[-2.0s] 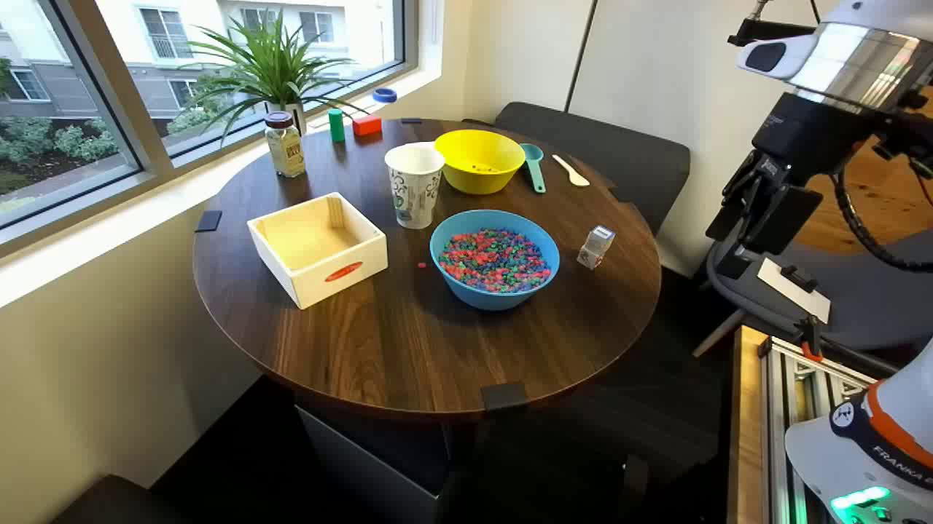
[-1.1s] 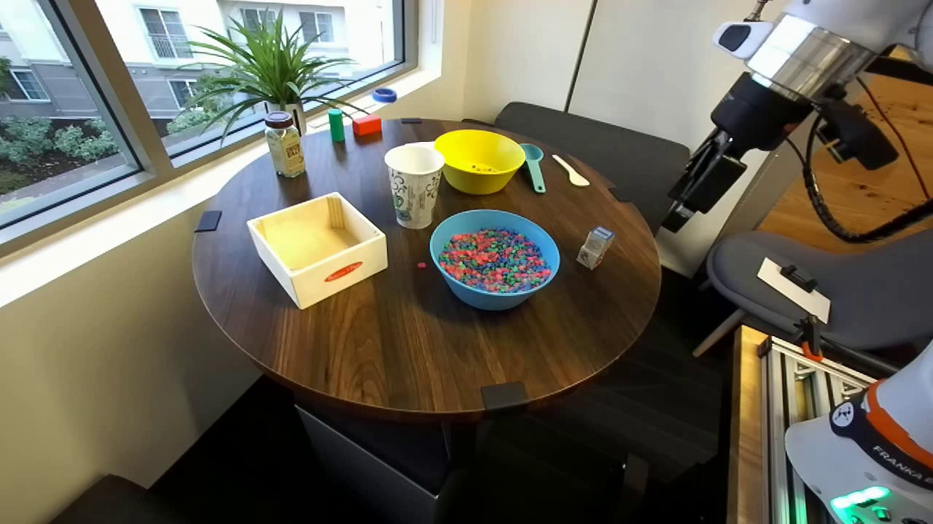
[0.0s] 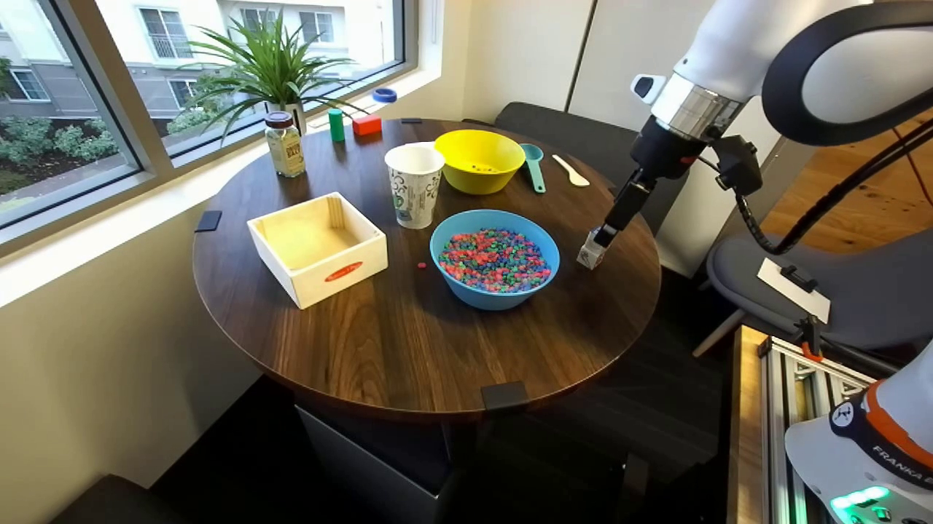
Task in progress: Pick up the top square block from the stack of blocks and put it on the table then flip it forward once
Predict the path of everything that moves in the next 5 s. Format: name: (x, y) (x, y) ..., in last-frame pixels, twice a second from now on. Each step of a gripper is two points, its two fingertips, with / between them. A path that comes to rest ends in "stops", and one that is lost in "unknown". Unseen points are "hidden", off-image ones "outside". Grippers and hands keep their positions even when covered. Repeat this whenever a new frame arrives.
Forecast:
small block with blue markings: (599, 240) (599, 240) (596, 239) (603, 205) (607, 206) (602, 217) stops
gripper: (614, 220)/(601, 243) (604, 235)/(594, 250) (599, 235)/(593, 243) (606, 201)/(599, 207) (613, 204)/(605, 209) (606, 216)/(599, 221) (602, 220)/(593, 227) (610, 209)/(590, 223) (629, 197)/(613, 207) (636, 199)/(623, 207) (622, 211)/(609, 222)

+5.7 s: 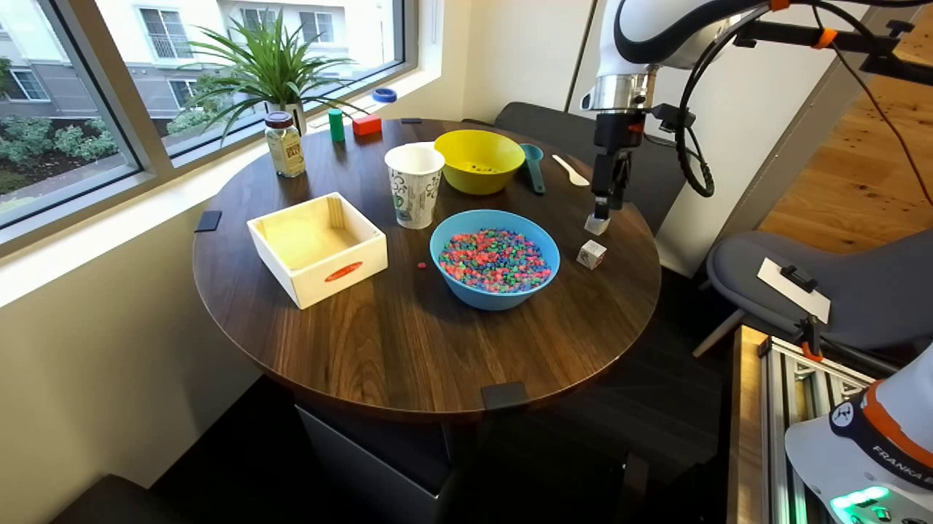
small block with blue markings: (598, 223) (598, 223) (598, 223) (598, 223) (598, 223) (598, 223) (596, 215) (593, 208) (585, 208) (576, 207) (573, 210)
gripper: (616, 210)/(603, 219) (610, 215)/(597, 222) (610, 216)/(597, 223) (609, 221)/(597, 227) (603, 220)/(594, 224) (601, 220)/(596, 222) (601, 214)/(596, 217) (596, 204)/(592, 210) (580, 207)/(574, 215) stops

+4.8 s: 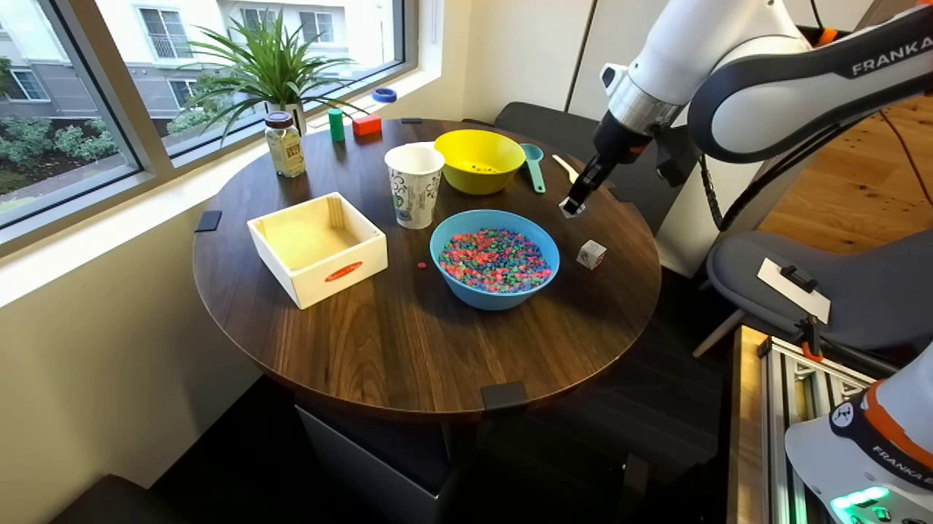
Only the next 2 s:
gripper: (577, 201)/(569, 211) (581, 209)/(572, 219) (583, 210)/(574, 220) (592, 207)/(572, 228) (601, 190)/(573, 214)

